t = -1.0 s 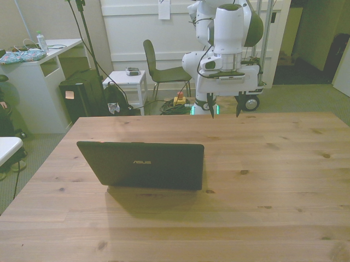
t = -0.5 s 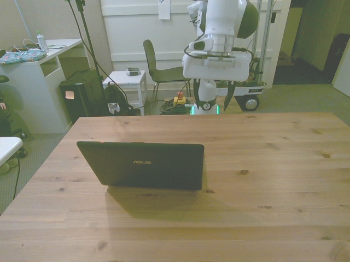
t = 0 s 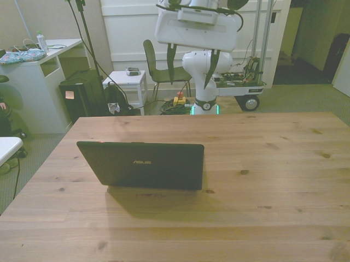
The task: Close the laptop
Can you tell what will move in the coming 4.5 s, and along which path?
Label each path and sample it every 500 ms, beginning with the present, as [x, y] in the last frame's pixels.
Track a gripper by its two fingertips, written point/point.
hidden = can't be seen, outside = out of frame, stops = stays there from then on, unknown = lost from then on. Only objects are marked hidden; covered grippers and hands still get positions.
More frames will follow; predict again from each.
black ASUS laptop: [145, 165] [145, 165] [145, 165] [145, 165] [145, 165] [145, 165] [145, 164] [148, 160] [151, 156] [153, 153]
gripper: [171, 82]/[201, 86] [123, 99]/[158, 105] [99, 149]/[134, 155] [112, 173]/[150, 179] [120, 166]/[157, 171] [124, 163]/[147, 166] [140, 157]/[145, 157] [162, 143]/[163, 143] [173, 135]/[173, 135] [164, 135]/[164, 135]

